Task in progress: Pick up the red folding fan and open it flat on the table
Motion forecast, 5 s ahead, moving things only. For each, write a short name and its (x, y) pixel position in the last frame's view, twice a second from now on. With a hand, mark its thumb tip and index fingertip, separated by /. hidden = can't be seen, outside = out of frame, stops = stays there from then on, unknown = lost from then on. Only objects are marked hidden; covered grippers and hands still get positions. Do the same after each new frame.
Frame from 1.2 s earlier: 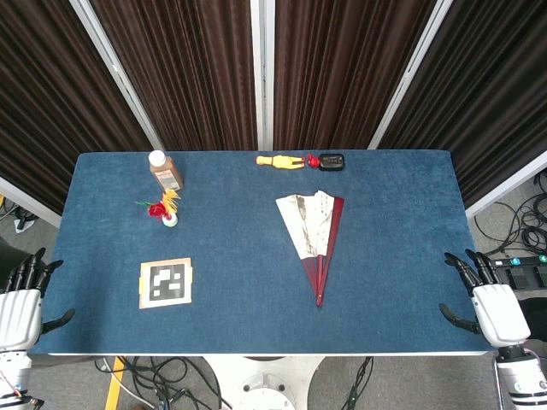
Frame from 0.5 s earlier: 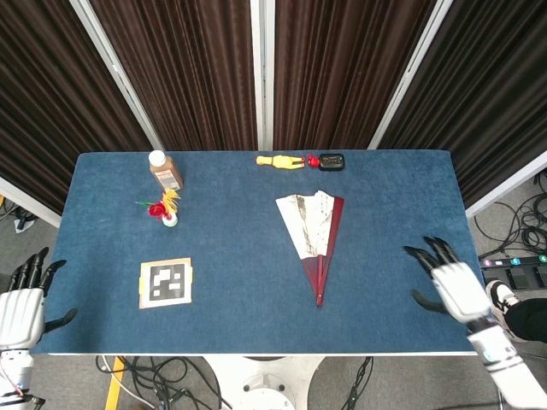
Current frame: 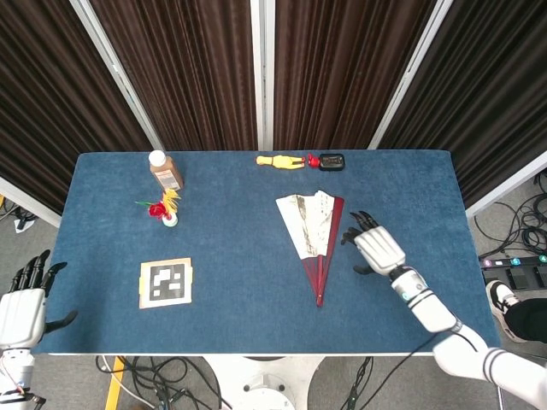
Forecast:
red and white folding fan: (313, 235) (313, 235) (311, 234) (315, 226) (321, 214) (311, 210) (292, 223) (277, 225) stops
left robot hand: (77, 311)/(67, 263) (78, 306)/(67, 258) (78, 308)/(67, 259) (88, 293)/(77, 244) (119, 262)/(103, 211) (174, 235)/(157, 186) (218, 240)/(225, 195) (231, 247)/(248, 209) (250, 256)/(255, 218) (254, 252)/(254, 222) (245, 243)/(242, 224)
right robot hand: (354, 268)/(342, 243) (334, 252)/(324, 234) (327, 255)/(316, 237) (319, 245)/(308, 232) (309, 228)/(297, 216) (299, 222)/(286, 208) (280, 232)/(267, 218) (266, 233)/(253, 218) (264, 232)/(254, 217) (262, 233)/(252, 218) (267, 231)/(255, 217)

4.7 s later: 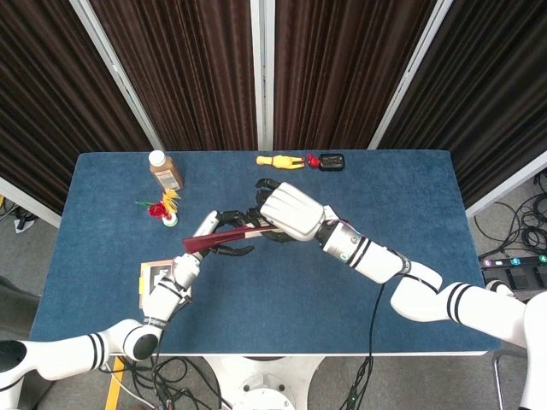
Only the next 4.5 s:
red and white folding fan: (273, 225) (275, 226) (272, 219) (271, 218) (280, 222) (304, 226) (309, 235) stops
left robot hand: (254, 248)/(249, 224) (238, 239)/(237, 225) (199, 242)/(205, 226) (192, 239)/(200, 223) (196, 244)/(208, 227) (206, 258)/(219, 213) (203, 255)/(214, 202) (164, 253)/(164, 197) (113, 272)/(101, 214) (79, 299)/(62, 241)
right robot hand: (262, 233)/(250, 218) (272, 230)/(260, 216) (301, 237)/(285, 226) (309, 247)/(300, 237) (326, 257)/(317, 249) (339, 264)/(331, 257) (354, 277)/(336, 248) (389, 275)/(373, 234) (433, 277)/(425, 230) (462, 287)/(463, 237)

